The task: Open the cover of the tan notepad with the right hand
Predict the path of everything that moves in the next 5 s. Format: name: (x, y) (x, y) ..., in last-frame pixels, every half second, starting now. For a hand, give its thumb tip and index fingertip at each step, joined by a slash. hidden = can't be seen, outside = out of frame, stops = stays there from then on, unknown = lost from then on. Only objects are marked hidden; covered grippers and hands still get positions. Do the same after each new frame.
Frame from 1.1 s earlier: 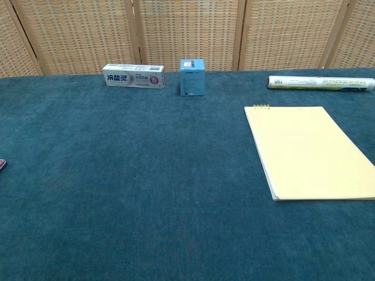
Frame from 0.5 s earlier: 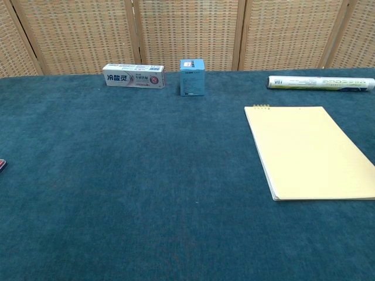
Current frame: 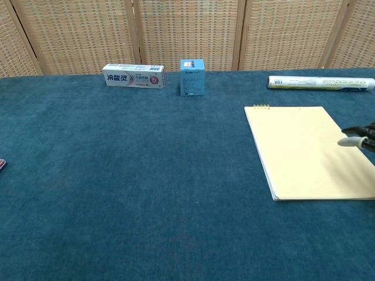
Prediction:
tan spiral notepad: (309, 152) (309, 152) (309, 152) (307, 150) (297, 143) (284, 132) (275, 125) (275, 125) (293, 138) (313, 180) (309, 189)
right five-fingered robot hand: (374, 192)/(338, 143) (372, 200)/(330, 150) (371, 199)/(330, 150) (365, 192)/(328, 146) (353, 175)/(323, 138) (332, 153)/(306, 120) (316, 132)/(296, 107) (316, 135)/(321, 128) (345, 139)/(351, 134) outside (374, 171)/(374, 158)

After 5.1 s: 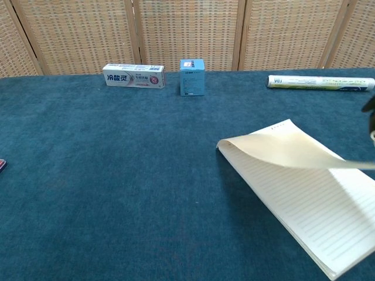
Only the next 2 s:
tan spiral notepad: (308, 190) (282, 161) (270, 146) (271, 147) (274, 157)
right five-fingered robot hand: (374, 171)/(374, 158) (291, 81)/(286, 58) (252, 56)/(232, 9) (250, 48)/(230, 1) outside

